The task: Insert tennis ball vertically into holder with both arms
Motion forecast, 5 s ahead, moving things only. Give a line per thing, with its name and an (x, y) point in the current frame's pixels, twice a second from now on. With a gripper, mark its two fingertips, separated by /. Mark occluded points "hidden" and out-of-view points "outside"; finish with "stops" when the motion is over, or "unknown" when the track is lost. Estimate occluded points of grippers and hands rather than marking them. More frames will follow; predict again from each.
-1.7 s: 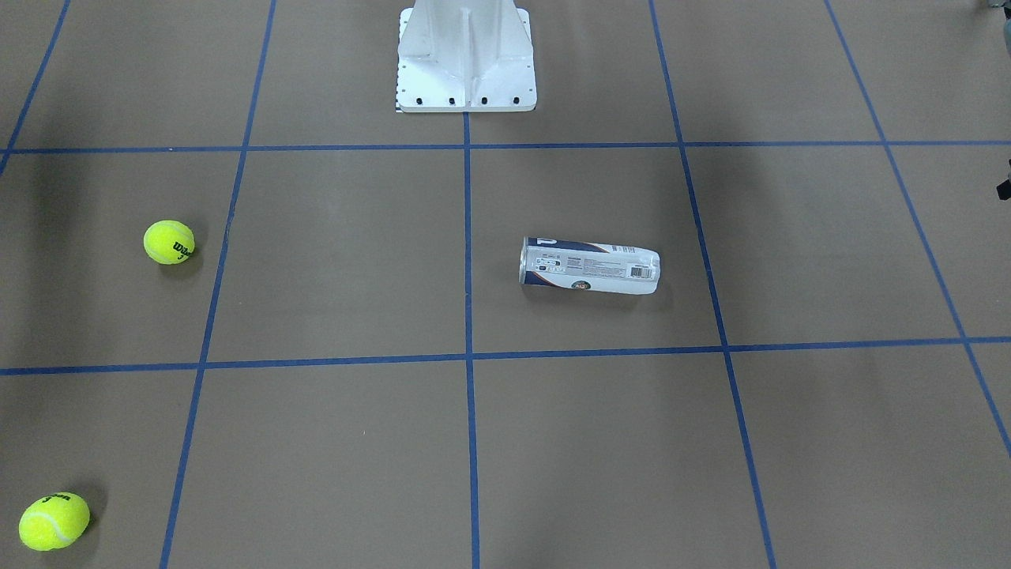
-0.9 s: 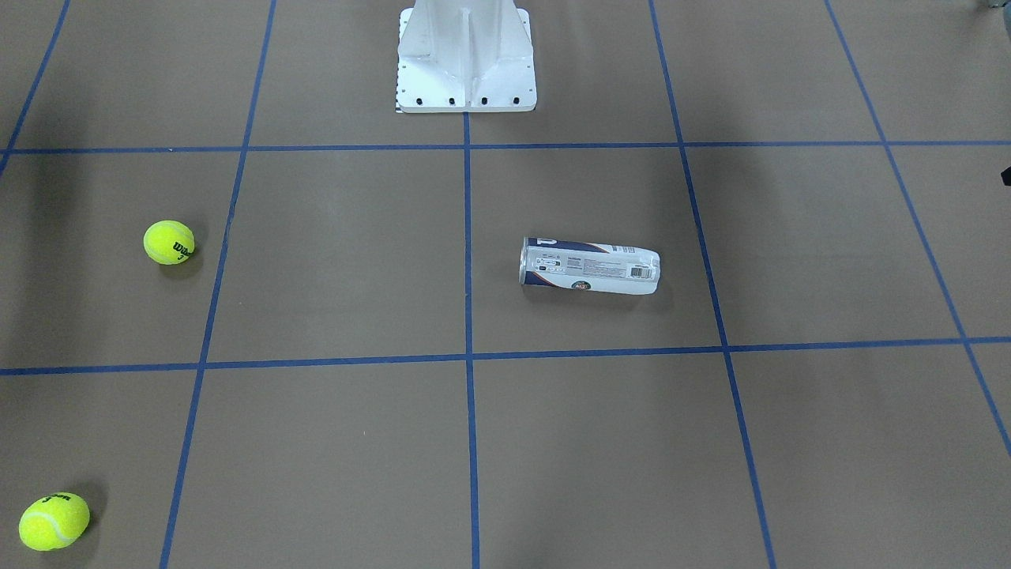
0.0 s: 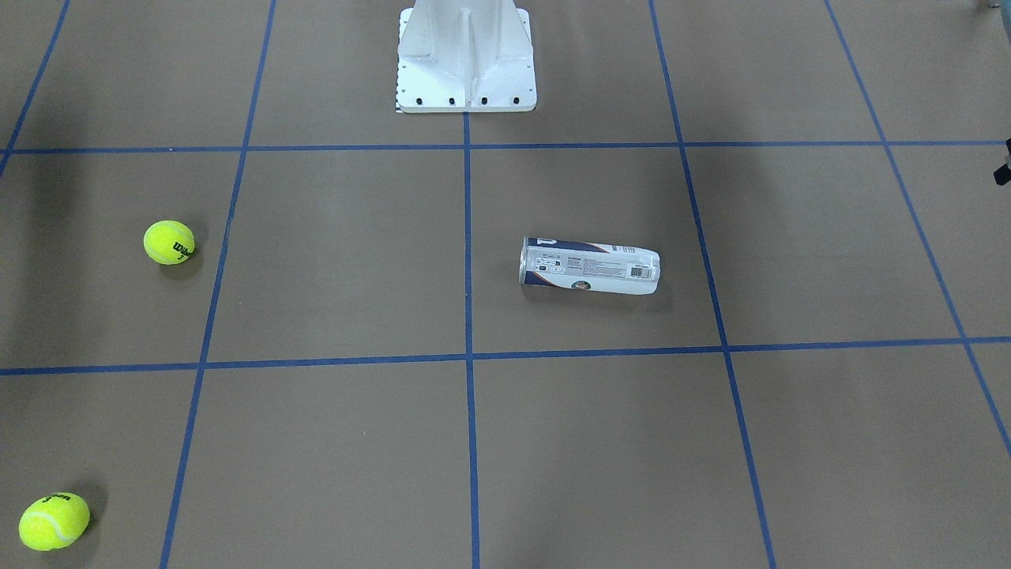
robot's left gripper: outside/(999, 180) (999, 222)/(937, 193) (823, 246)/(779, 198) (651, 245)/(623, 192) (529, 241)/(516, 193) (521, 262)/(520, 215) (524, 268)/(527, 223) (518, 281)/(521, 236) (523, 289)/(526, 244) (520, 296)/(522, 252) (521, 297)/(523, 256)

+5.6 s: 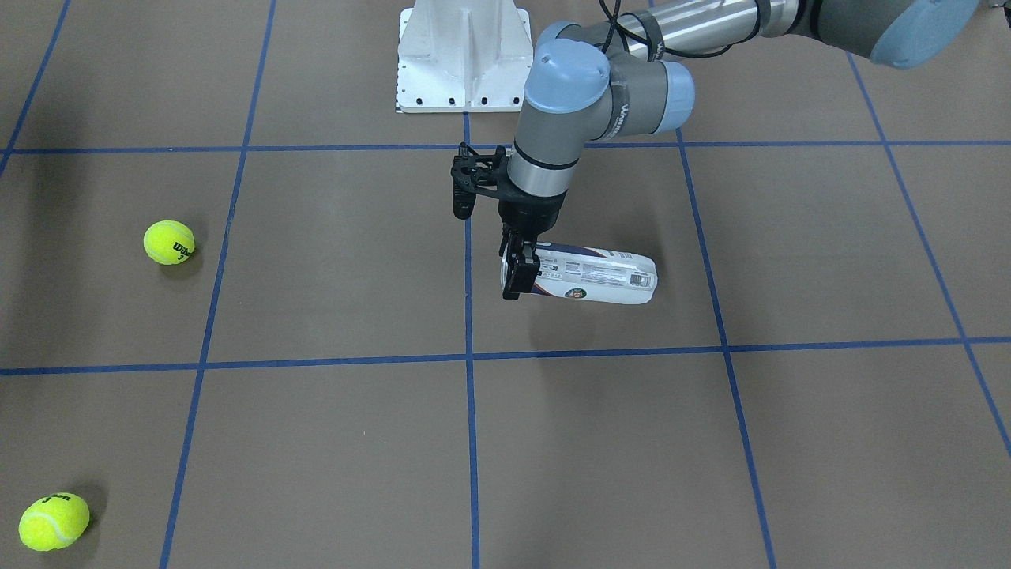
tennis ball can: (580, 273) (546, 261) (512, 249) (482, 239) (473, 238) (463, 237) (456, 237) (453, 239) (450, 240) (456, 241) (461, 243)
yellow tennis ball: (169, 242) (169, 242) (169, 242) (169, 242) (172, 242) (175, 243) (192, 240) (246, 227) (300, 215) (347, 201) (394, 188)
robot's left gripper: (514, 299)/(512, 261) (505, 288)/(486, 250) (496, 265)/(464, 223) (470, 238)/(435, 196) (462, 247)/(425, 206) (458, 243)/(421, 201) (447, 236)/(411, 195) (440, 237)/(404, 196) (451, 238)/(417, 198) (464, 241)/(430, 202) (465, 242)/(431, 203)
robot's right gripper: outside outside (86, 245)/(28, 240) (167, 231)/(111, 227) (179, 223)/(124, 219) (187, 230)/(132, 226) (190, 231)/(150, 230) (242, 232)/(203, 229) (323, 216)/(281, 211) (370, 195)/(325, 189) (426, 187)/(380, 182)

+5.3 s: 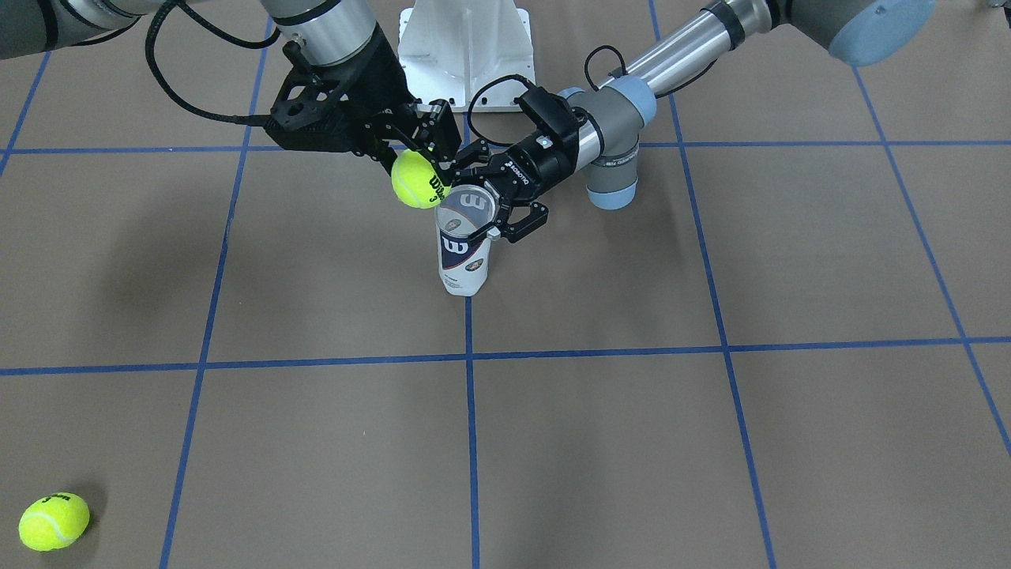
yellow tennis ball: (420, 180) (437, 183) (450, 184) (453, 183) (455, 198) (454, 227) (453, 256) (453, 264) stops
robot's left gripper: (466, 242)/(433, 203) (464, 239)/(431, 201) (463, 239)/(431, 200) (463, 238)/(430, 199) (463, 238)/(430, 199) (465, 239)/(430, 197) (466, 239)/(430, 197) (467, 240)/(431, 197) (462, 236)/(427, 192) (457, 230)/(421, 186) (454, 230)/(417, 185)
robot's right gripper: (446, 184)/(400, 179) (465, 186)/(419, 180) (476, 189)/(431, 183) (478, 187)/(433, 181) (485, 182)/(423, 175) (461, 199)/(399, 189) (399, 235)/(337, 221) (269, 318)/(202, 301) (177, 368)/(107, 351) (148, 378)/(76, 362) (117, 390)/(42, 376)

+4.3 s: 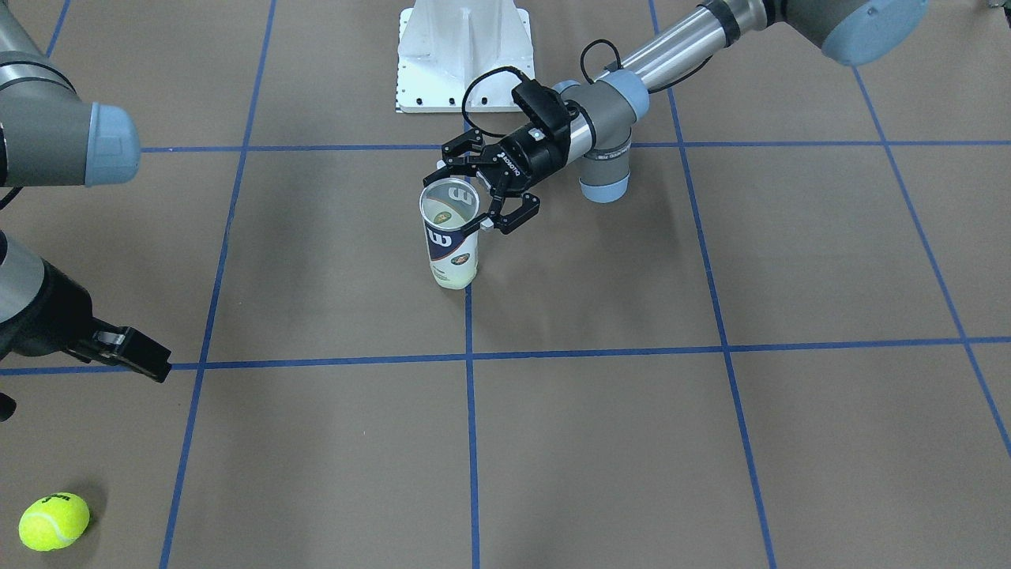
yellow tennis ball: (54, 520) (54, 520) (54, 520) (54, 520) (54, 520) (54, 520) (54, 520) (58, 517) (67, 509) (168, 409) (306, 270)
robot's right gripper: (162, 374)/(91, 357) (136, 383)/(63, 367) (83, 405)/(6, 393) (64, 419)/outside (55, 446)/outside (75, 485)/(5, 473) (86, 501)/(16, 492) (90, 508)/(22, 501) (88, 513)/(37, 508) (184, 385)/(136, 374) (363, 236)/(320, 226)

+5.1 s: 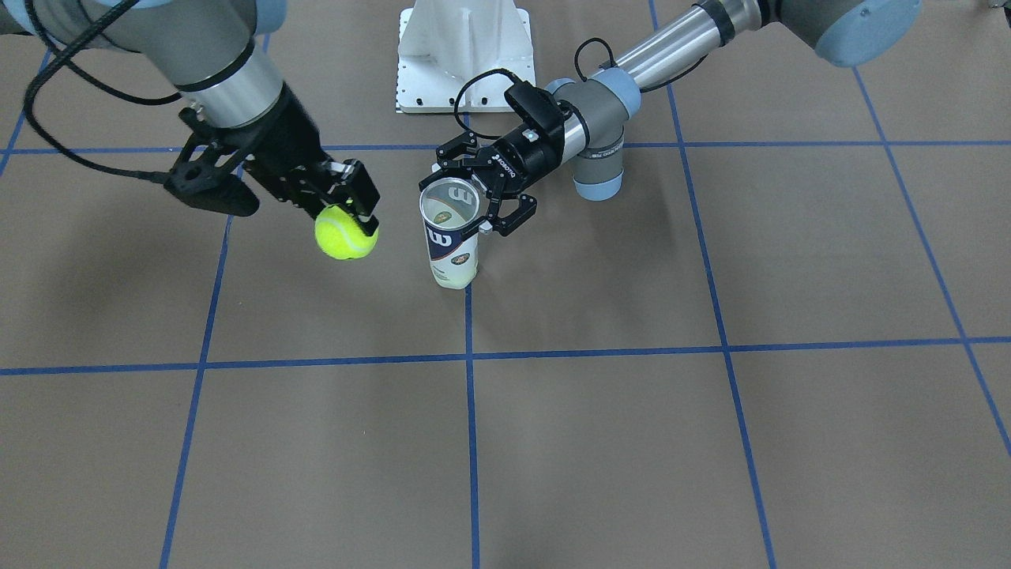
yellow tennis ball: (346, 231) (414, 195) (431, 202) (440, 217) (449, 232) stops
robot's left gripper: (459, 236)/(420, 192) (457, 235)/(419, 191) (456, 234)/(418, 190) (456, 234)/(418, 190) (455, 231)/(418, 187) (535, 189)/(494, 143) (681, 218)/(633, 182) (836, 321)/(770, 302) (958, 372)/(877, 364) (991, 350)/(918, 347) outside/(967, 311)
robot's right gripper: (397, 215)/(355, 207) (444, 189)/(401, 182) (457, 186)/(414, 178) (468, 181)/(409, 171) (464, 182)/(403, 172) (375, 234)/(314, 222) (207, 302)/(137, 292) (86, 364)/(10, 355) (5, 372)/outside outside outside

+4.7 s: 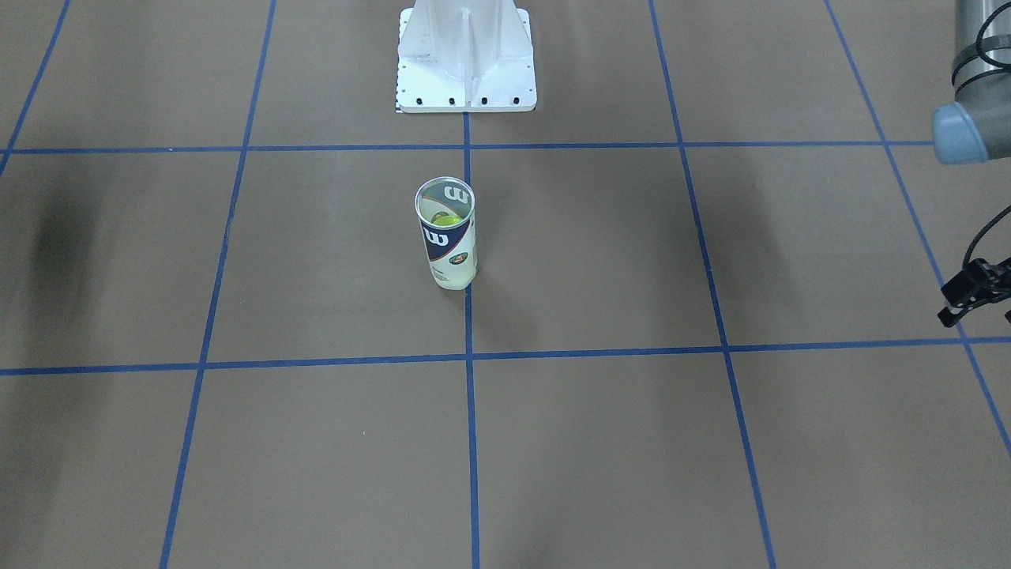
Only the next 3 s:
robot's left gripper: (1003, 328)/(939, 327) outside/(976, 301) outside/(978, 279) outside/(1001, 275) outside/(1000, 265) stops

